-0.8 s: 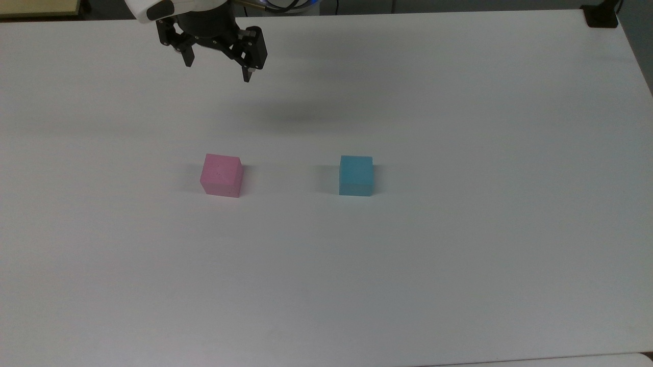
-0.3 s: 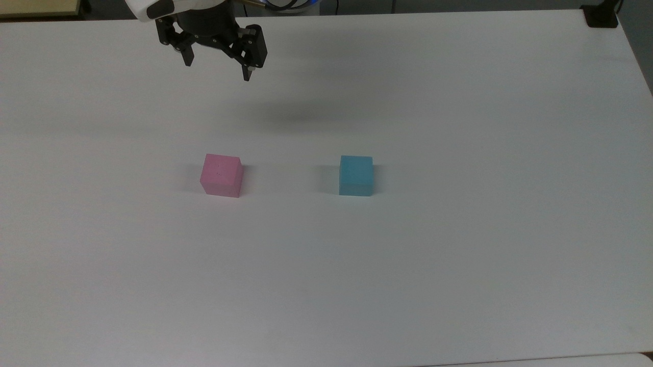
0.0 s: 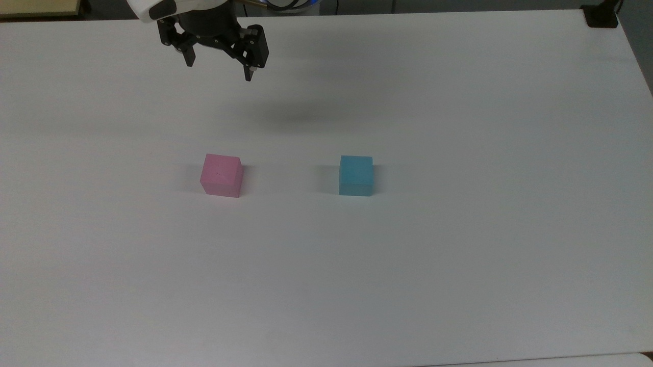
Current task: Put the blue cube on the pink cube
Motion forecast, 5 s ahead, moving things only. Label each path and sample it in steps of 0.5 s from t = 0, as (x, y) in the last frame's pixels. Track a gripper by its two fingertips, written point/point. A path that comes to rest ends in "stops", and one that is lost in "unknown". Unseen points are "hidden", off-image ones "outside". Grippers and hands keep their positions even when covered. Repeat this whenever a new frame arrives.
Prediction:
blue cube: (356, 175) (356, 175) (356, 175) (355, 175) (316, 159) (254, 147) (209, 152) (211, 160) (218, 165) (222, 168) (224, 169)
pink cube: (221, 175) (221, 175) (221, 175) (221, 175) (221, 175) (221, 175) (221, 175) (226, 177) (233, 182) stops
gripper: (194, 63)/(247, 76) (251, 92)/(304, 98) (329, 150)/(376, 152) (340, 171)/(380, 175) (334, 164)/(364, 167) (223, 138)/(255, 142) (194, 146)/(226, 151) (195, 153)/(225, 158) (207, 158)/(236, 164) (210, 160)/(239, 167) (203, 160)/(248, 170)

